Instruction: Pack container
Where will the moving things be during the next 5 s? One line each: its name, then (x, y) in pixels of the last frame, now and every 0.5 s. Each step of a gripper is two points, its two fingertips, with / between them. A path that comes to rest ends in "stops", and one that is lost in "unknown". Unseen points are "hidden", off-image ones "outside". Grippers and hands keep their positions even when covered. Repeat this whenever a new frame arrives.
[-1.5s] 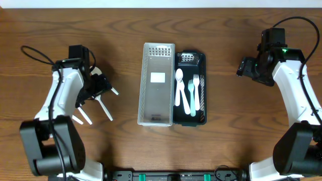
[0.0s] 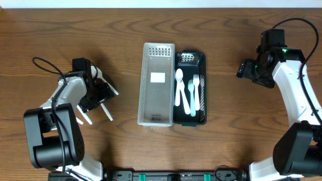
white plastic spoon: (103, 106) (103, 106) (102, 108) (118, 95) (153, 95) (152, 100) stops
robot's left gripper: (94, 105)/(110, 96) (98, 103)/(104, 100) (101, 102)/(101, 102) (109, 86)/(110, 86) (162, 84)/(163, 85) (149, 80)/(164, 84) (81, 61)/(100, 51) (94, 81)/(109, 70) (94, 82)/(109, 70) (94, 83)/(110, 72) (97, 84)/(107, 77)

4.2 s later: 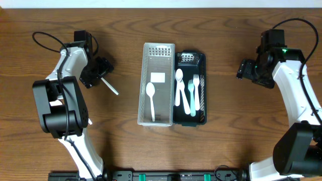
white plastic spoon: (104, 80) (104, 80) (103, 81) (102, 86) (130, 82) (161, 93) (159, 95) (158, 93) stops
robot's left gripper: (94, 83)/(109, 72) (95, 84)/(110, 73) (99, 83)/(104, 80) (102, 85)/(103, 84) (141, 66)/(143, 66) (157, 84)/(166, 86) (131, 77)/(148, 79) (54, 92)/(72, 77) (69, 111)/(84, 97) (74, 113)/(88, 99) (79, 110)/(85, 104)

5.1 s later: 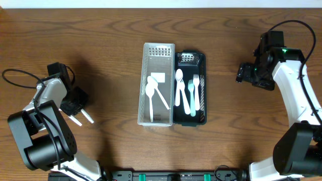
white plastic spoon: (80, 108) (85, 108) (114, 90) (137, 96) (161, 101) stops
white plastic spoon: (65, 112) (65, 112) (65, 112) (65, 112) (65, 112) (65, 112) (65, 112) (65, 112) (65, 113) (66, 115) (96, 109)
robot's left gripper: (80, 109)/(84, 105) (83, 109)/(83, 108) (116, 84)/(117, 84) (155, 94)/(158, 94) (144, 81)/(159, 83) (59, 90)/(73, 80) (44, 118)/(52, 105) (56, 120)/(64, 108) (58, 120)/(65, 109) (63, 114)/(64, 113) (82, 91)/(82, 91)

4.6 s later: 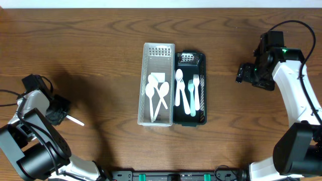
white plastic spoon: (66, 115) (103, 108) (140, 101) (153, 101) stops
robot's left gripper: (65, 114)/(65, 114) (92, 79)/(93, 78) (152, 83)/(153, 83) (151, 91)/(162, 96) (105, 42)/(133, 42) (69, 35)/(98, 30) (51, 65)/(86, 59) (68, 126)/(97, 120) (69, 130)/(98, 124) stops
robot's right gripper: (238, 79)/(258, 85) (238, 78)/(258, 83) (238, 78)/(258, 83) (238, 77)/(258, 83) (233, 51)/(258, 55) (231, 41)/(257, 40) (255, 55)/(289, 56) (236, 117)/(264, 117) (234, 121)/(262, 121) (234, 121)/(262, 121) (242, 116)/(272, 117)

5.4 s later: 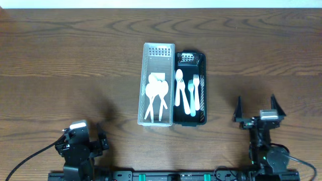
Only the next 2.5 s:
robot's left gripper: (69, 130)/(98, 125) (69, 130)/(98, 125) (69, 130)/(98, 125) (74, 112)/(102, 108) (87, 102)/(114, 103) (87, 102)/(114, 103)
robot's right gripper: (239, 96)/(270, 95) (233, 101)/(262, 99) stops

